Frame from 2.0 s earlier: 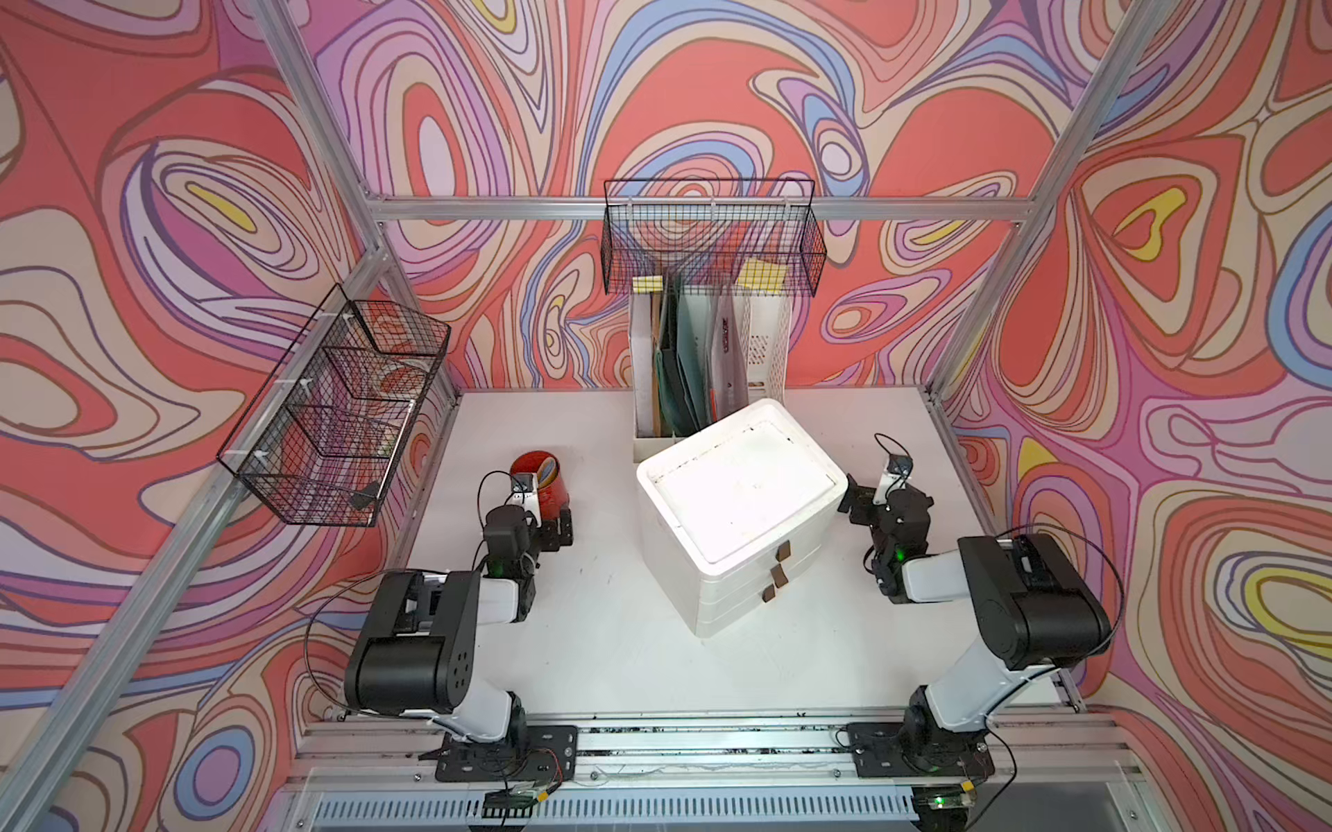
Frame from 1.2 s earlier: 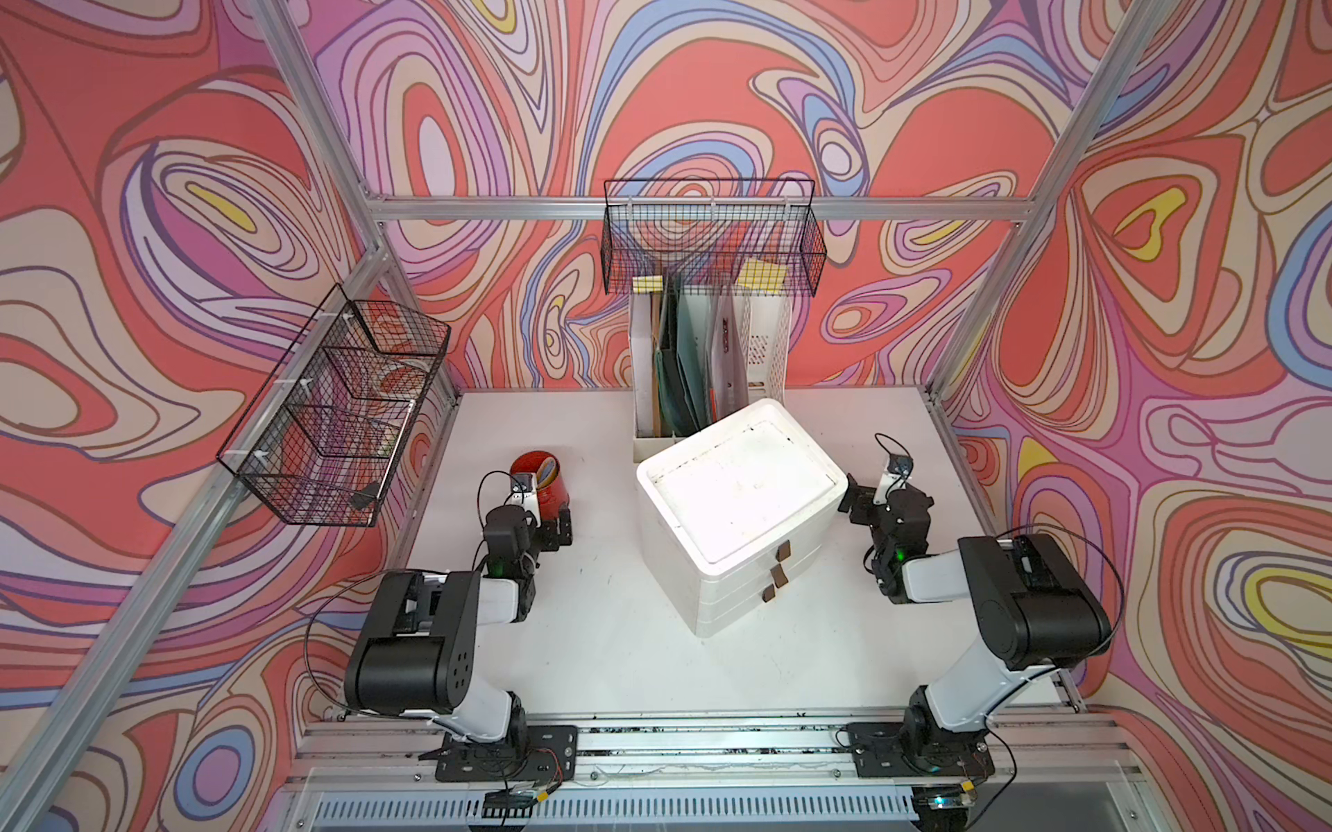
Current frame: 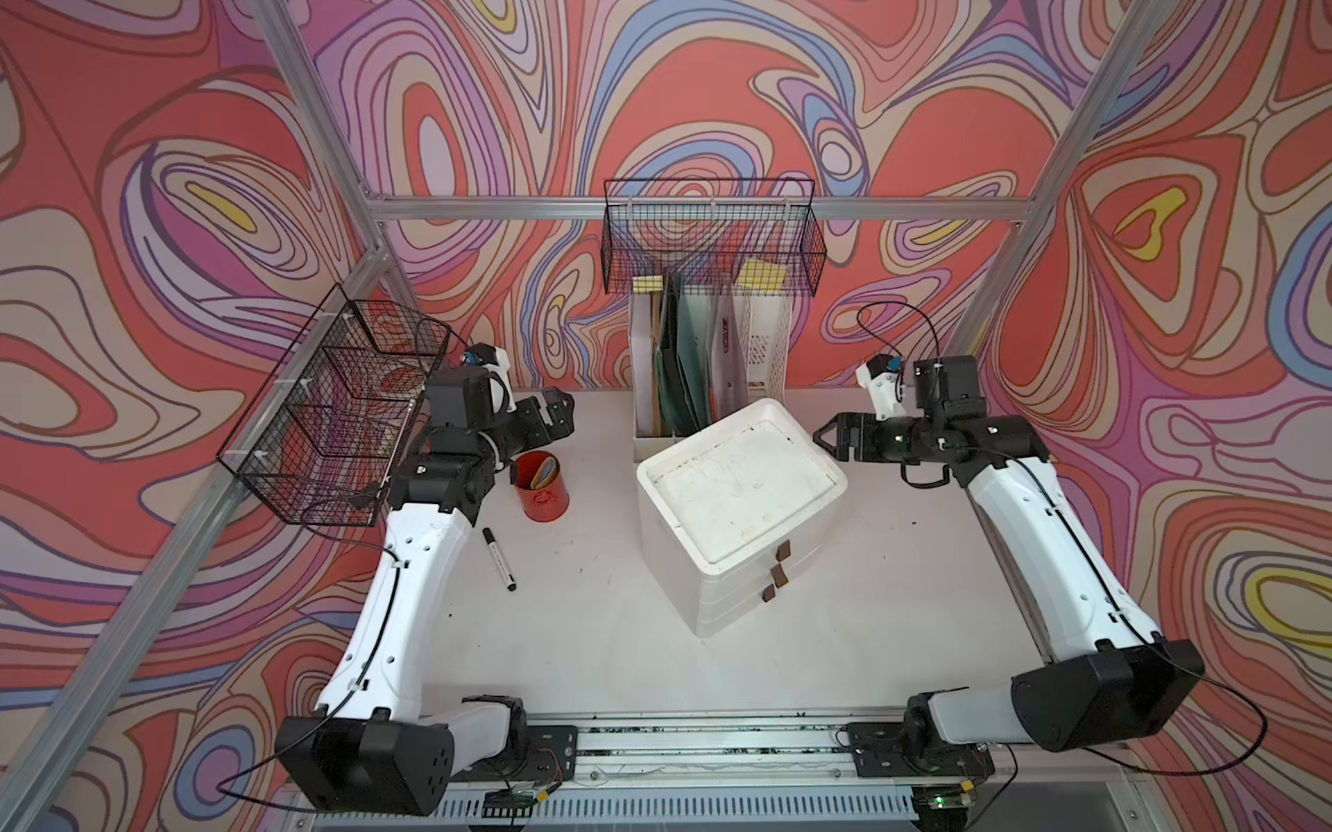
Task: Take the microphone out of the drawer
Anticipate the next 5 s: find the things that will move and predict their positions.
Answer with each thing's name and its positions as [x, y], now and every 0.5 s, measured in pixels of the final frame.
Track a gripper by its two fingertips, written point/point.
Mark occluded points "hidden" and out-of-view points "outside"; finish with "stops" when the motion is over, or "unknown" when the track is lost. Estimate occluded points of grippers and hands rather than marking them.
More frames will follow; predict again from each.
white plastic drawer cabinet: [739, 514] [739, 514] [710, 513] [689, 516] stops
white drawer with brown pull tab: [741, 508] [741, 508] [712, 506] [693, 508] stops
left gripper: [568, 397]/[572, 426] [585, 441]/[589, 453] [587, 468]/[590, 478] [591, 477]/[593, 486] [594, 485]/[596, 496] [606, 497]/[608, 512] [617, 478]/[618, 496] [629, 458]/[629, 479] [637, 450]/[636, 490] [644, 452]/[642, 495] [649, 454]/[647, 495]
right gripper: [816, 428]/[816, 441] [776, 428]/[776, 439] [746, 418]/[747, 428] [732, 418]/[734, 427] [793, 441]/[793, 453] [774, 468]/[774, 478] [773, 468]/[773, 478] [772, 468]/[772, 478] [774, 490]/[774, 499] [780, 499]/[788, 518] [772, 499]/[775, 520]

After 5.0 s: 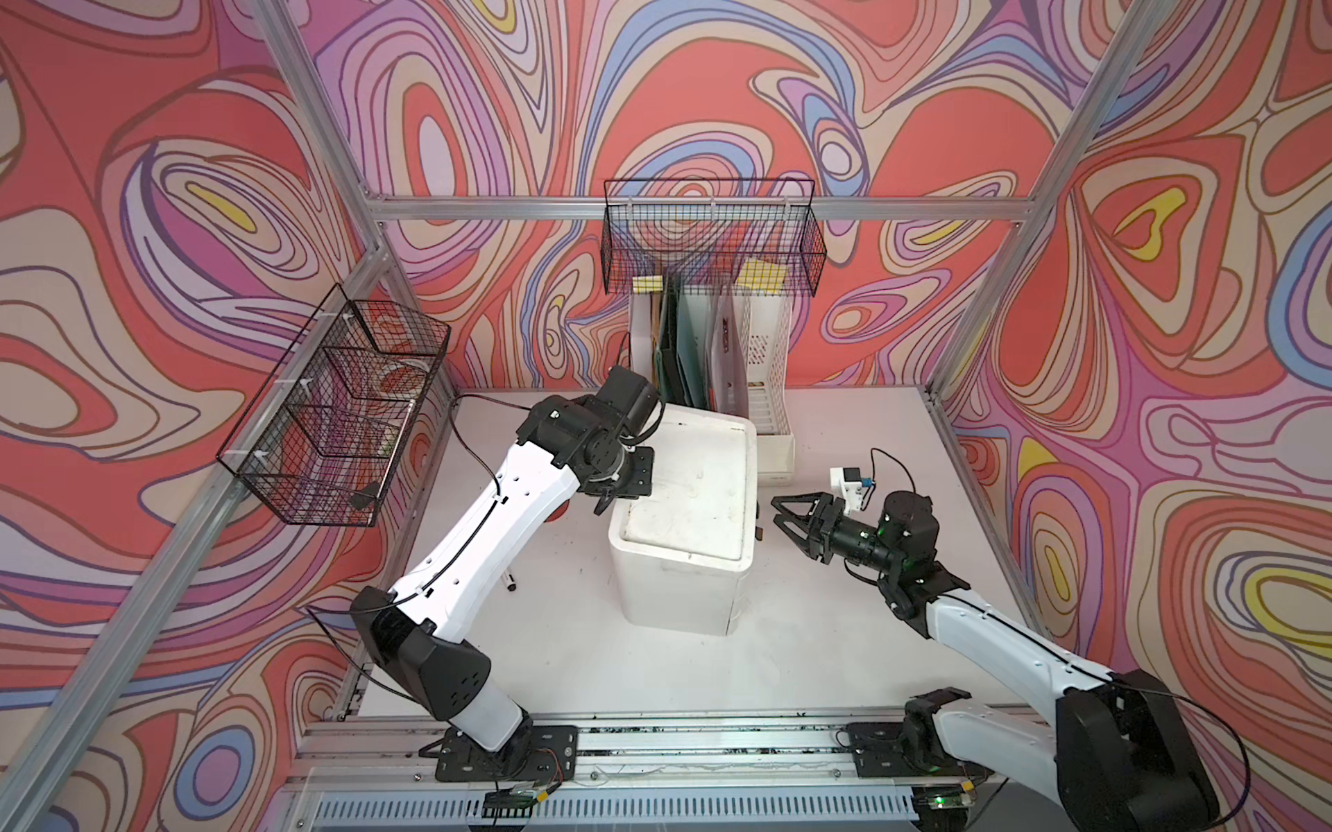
white drawer with brown pull tab: [689, 505] [689, 505] [689, 505] [689, 505] [689, 505] [720, 505] [749, 505] [770, 505] [787, 505] stops
white microphone: hidden hidden hidden hidden hidden hidden [758, 512] [773, 511] [787, 510] stops
gold microphone: hidden hidden hidden hidden hidden hidden [737, 518] [751, 518] [764, 518] stops
right gripper: [772, 499]/[776, 520] [764, 493]/[763, 514] [756, 499]/[756, 514] [756, 503]/[756, 510] [767, 499]/[767, 506] [785, 503]/[785, 509] [812, 501]/[812, 508] [828, 501]/[828, 508] [845, 499]/[845, 512] [840, 474]/[844, 488] [804, 460]/[805, 472]

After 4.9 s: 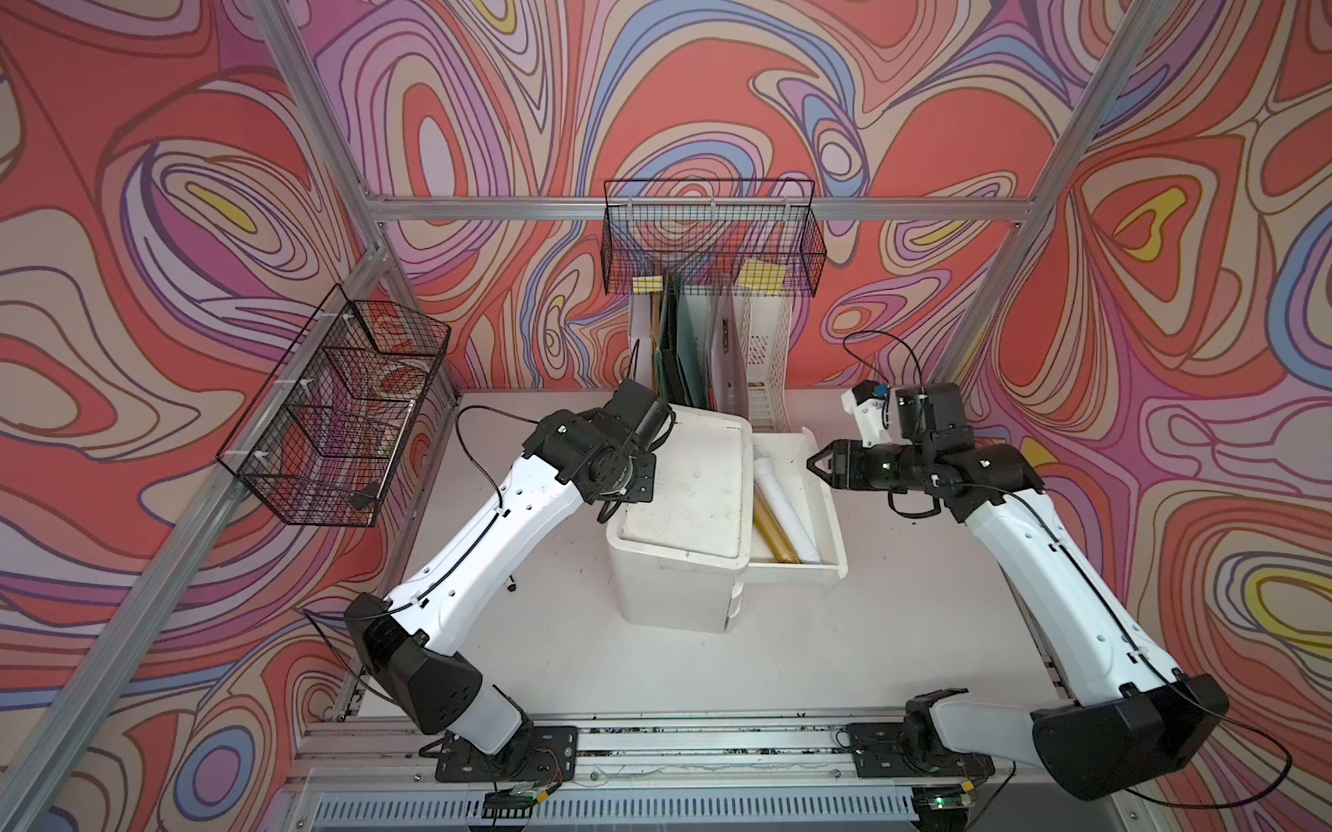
white microphone: [785, 510] [785, 510] [785, 510] [785, 510] [788, 504] [797, 486] [820, 455] [849, 461] [865, 515] [860, 520] [844, 514]
right gripper: [807, 458]/[810, 470] [778, 475]/[777, 487] [767, 480]/[760, 496] [773, 484]/[758, 499] [784, 483]/[766, 497] [799, 471]/[780, 482] [827, 446]/[805, 453] [855, 453]/[833, 460] [871, 500]/[850, 506] [866, 501]/[845, 509] [854, 495]/[836, 503]

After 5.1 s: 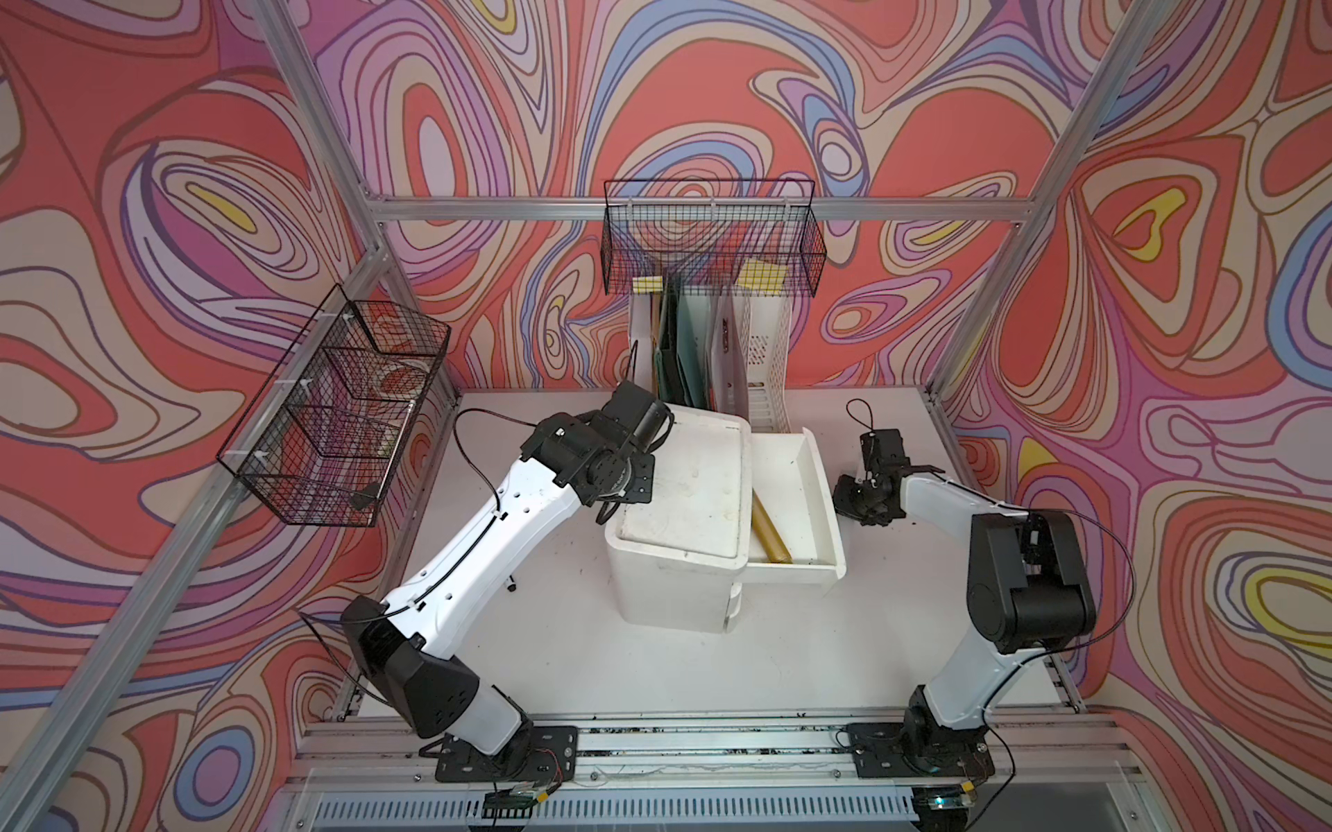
right gripper: [851, 495]/[835, 503] [843, 493]/[832, 505] [849, 489]/[832, 503] [860, 458]/[846, 470] [841, 446]/[835, 457] [803, 464]/[803, 474] [771, 488]/[772, 499] [760, 502]/[752, 516] [764, 514]/[746, 524] [772, 514]/[751, 524] [776, 514]/[756, 524]

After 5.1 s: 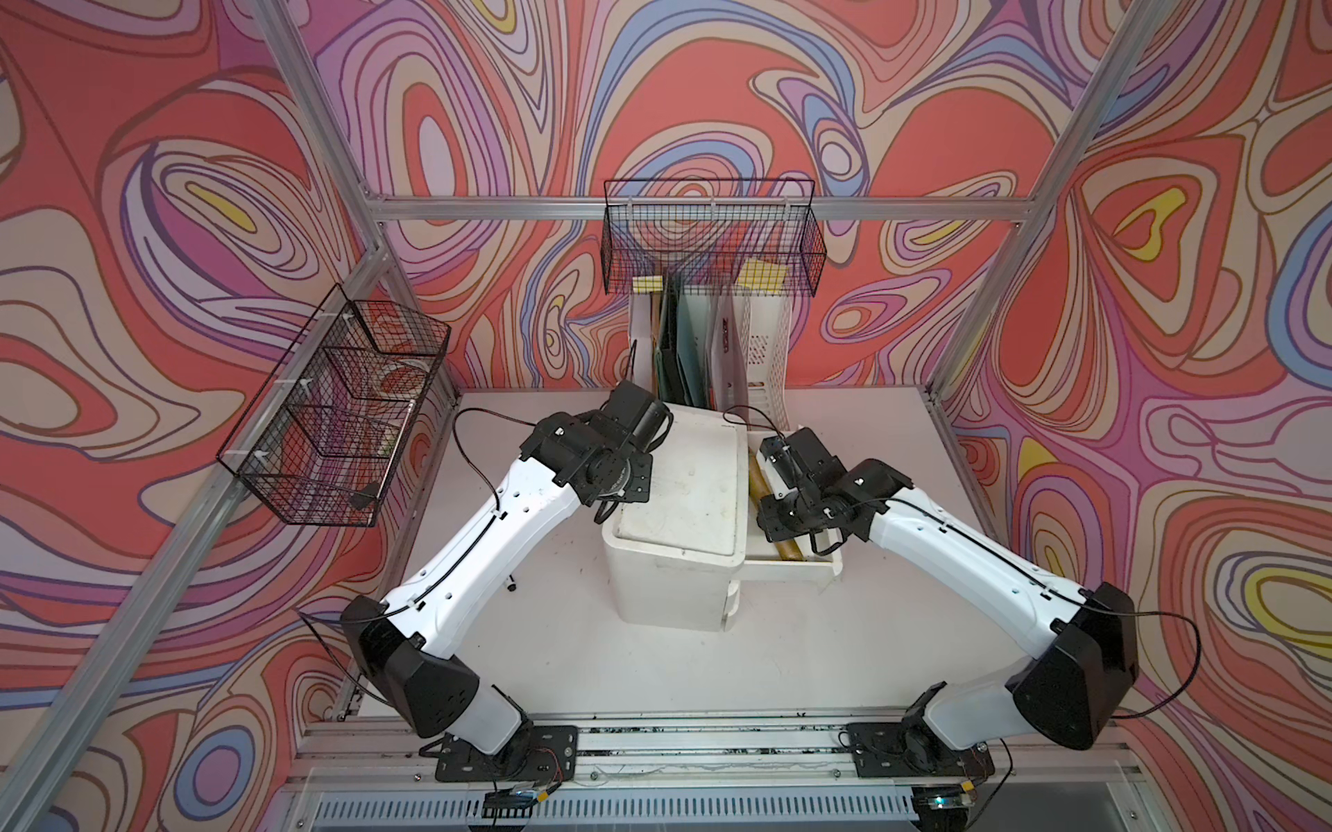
gold microphone: [766, 508] [776, 499] [783, 489] [801, 468] [836, 437] [869, 467] [885, 514] [870, 530] [856, 522] [845, 515] [839, 512]
right gripper: [776, 514]/[758, 524] [787, 510]/[769, 519] [796, 503]/[777, 511] [813, 485]/[793, 492] [847, 459]/[826, 466] [878, 481]/[857, 487] [893, 522]/[872, 528] [878, 532]/[860, 537] [864, 524]/[845, 529] [854, 517]/[835, 522] [848, 511]/[832, 518]

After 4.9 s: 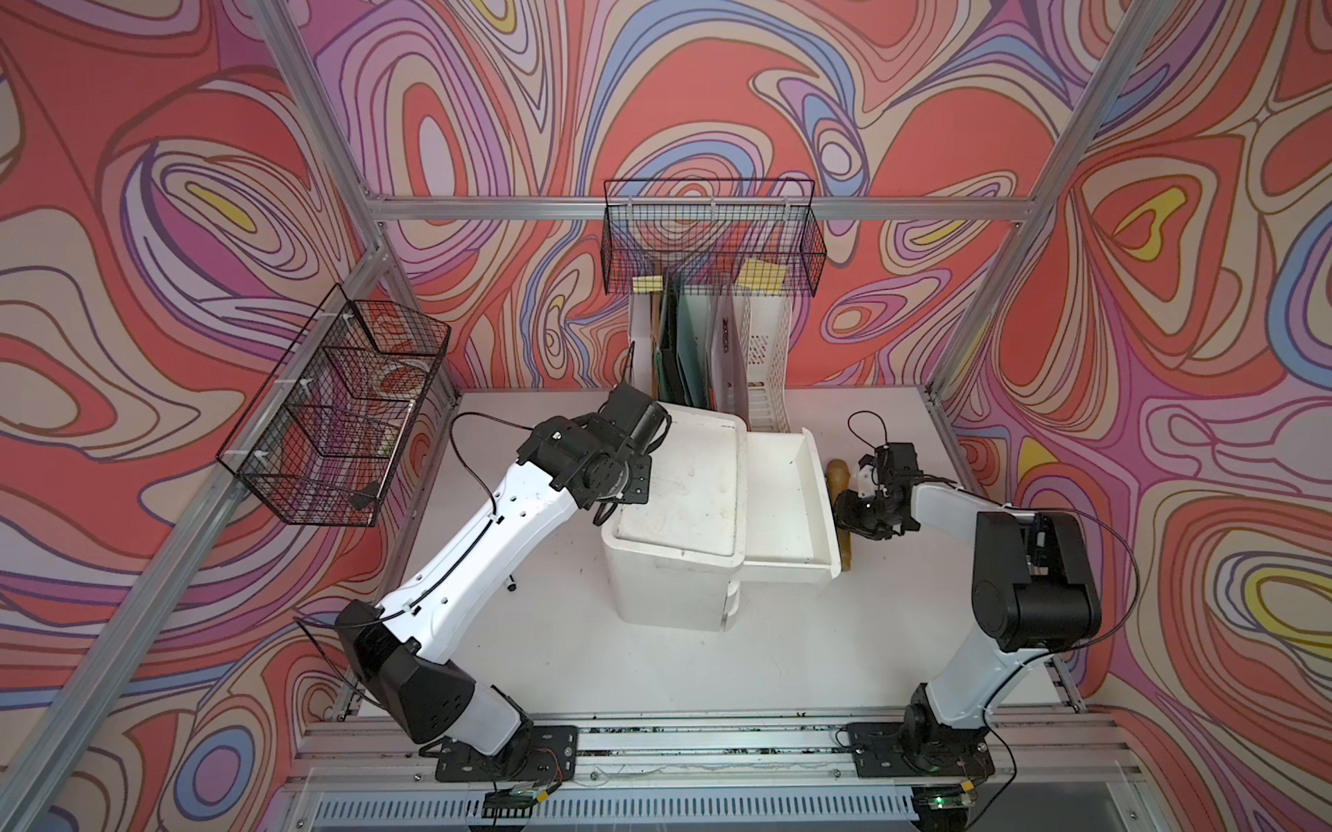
white drawer with brown pull tab: [778, 505] [778, 505] [778, 505] [778, 505] [771, 505] [728, 505] [683, 503] stops
right gripper: [847, 512]/[830, 516] [851, 510]/[837, 524] [863, 490]/[856, 501] [837, 491]/[836, 497] [821, 489]/[821, 495] [791, 491]/[791, 497] [749, 489]/[749, 497] [753, 487]/[753, 495] [756, 514]/[756, 522] [745, 519]/[750, 532] [743, 512]/[745, 528]

